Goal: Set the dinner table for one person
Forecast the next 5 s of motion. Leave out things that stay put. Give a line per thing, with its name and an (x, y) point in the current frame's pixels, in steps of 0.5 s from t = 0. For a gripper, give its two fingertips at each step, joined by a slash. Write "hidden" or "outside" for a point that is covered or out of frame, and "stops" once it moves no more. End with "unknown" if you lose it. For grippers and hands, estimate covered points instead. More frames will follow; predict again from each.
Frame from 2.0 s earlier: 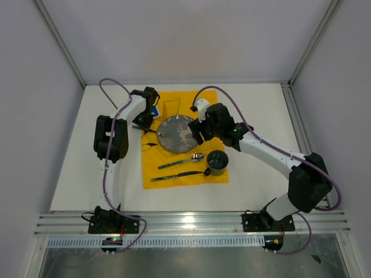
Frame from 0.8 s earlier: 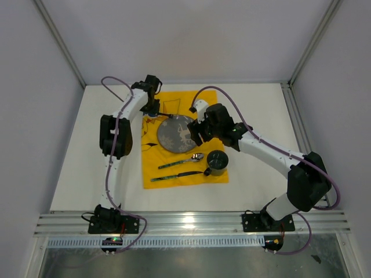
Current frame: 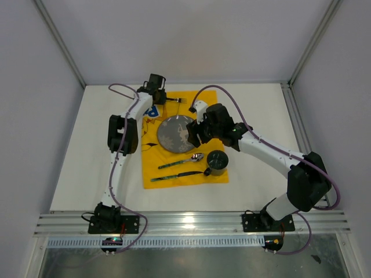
robot's left gripper: (165, 99)/(165, 98) (166, 100)/(166, 98) (168, 100)/(169, 96) (171, 102)/(171, 97) (173, 108)/(174, 103) (184, 107)/(185, 101) (185, 106)/(186, 101) (186, 104)/(187, 99) (187, 103)/(188, 97) (186, 102)/(188, 97) (183, 105)/(185, 100)
robot's right gripper: (189, 140)/(199, 132) (188, 141)/(198, 133) (187, 142)/(197, 134) (185, 146)/(194, 138) (182, 149)/(191, 141) (179, 153)/(188, 145) (179, 153)/(188, 145) (180, 154)/(189, 146) (180, 156)/(189, 147) (179, 157)/(188, 148) (176, 159)/(186, 150)

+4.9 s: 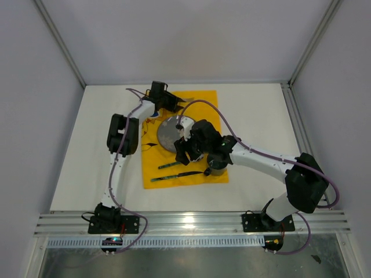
robot's left gripper: (183, 107)/(185, 102) (172, 87)/(176, 82) (145, 128)/(151, 125) (143, 148)/(149, 145) (145, 160)/(151, 158) (145, 164)/(151, 161) (140, 166)/(146, 164) (142, 159)/(148, 157) (165, 158)/(171, 157) (173, 159)/(178, 158) (180, 160)/(185, 159)
robot's right gripper: (176, 159)/(186, 150) (180, 155)/(190, 146) (182, 144)/(193, 136) (184, 147)/(196, 139) (184, 151)/(196, 143) (184, 151)/(195, 143) (184, 150)/(195, 143) (182, 149)/(194, 141) stops

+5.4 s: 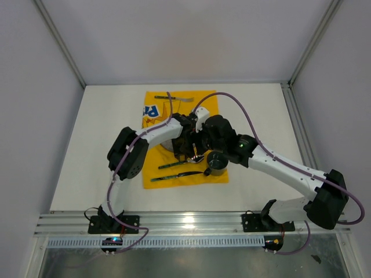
robot's left gripper: (180, 160)/(185, 159) (181, 160)/(185, 159) (181, 160)/(186, 159) (181, 162)/(186, 161) (182, 161)/(187, 160) (183, 155)/(189, 154) (179, 145)/(186, 144) (160, 121)/(166, 118) (166, 107)/(172, 104) (159, 85)/(168, 80) (162, 96)/(170, 91)
robot's right gripper: (181, 149)/(192, 141) (180, 149)/(191, 142) (180, 149)/(191, 141) (181, 146)/(193, 139) (207, 127)/(224, 125) (238, 126)/(258, 129) (235, 144)/(254, 147) (229, 151)/(247, 153) (221, 147)/(239, 147) (216, 145)/(233, 144) (212, 140)/(229, 139)

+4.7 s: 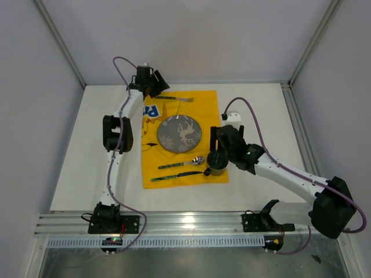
robot's left gripper: (161, 92)/(169, 87) (162, 96)/(170, 90) (160, 95)/(168, 90) (160, 95)/(168, 90) (160, 98)/(167, 93) (160, 98)/(167, 93) (155, 89)/(165, 84) (149, 123)/(160, 118) (153, 138)/(165, 134) (151, 150)/(164, 146) (151, 160)/(164, 156)
robot's right gripper: (213, 140)/(230, 140) (211, 140)/(228, 139) (211, 140)/(228, 139) (209, 141)/(226, 140) (208, 141)/(225, 140) (208, 144)/(225, 142) (206, 144)/(223, 142) (205, 145)/(221, 143) (205, 147)/(221, 145) (207, 150)/(223, 148) (209, 151)/(225, 150)

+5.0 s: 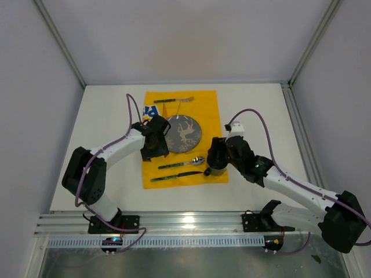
robot's left gripper: (151, 160)/(164, 156) (151, 165)/(163, 161) (148, 171)/(160, 165) (148, 171)/(160, 165) (148, 170)/(159, 165) (139, 171)/(150, 165) (137, 172)/(148, 167) (134, 175)/(145, 170) (132, 177)/(143, 171) (128, 178)/(139, 173) (131, 151)/(146, 143)

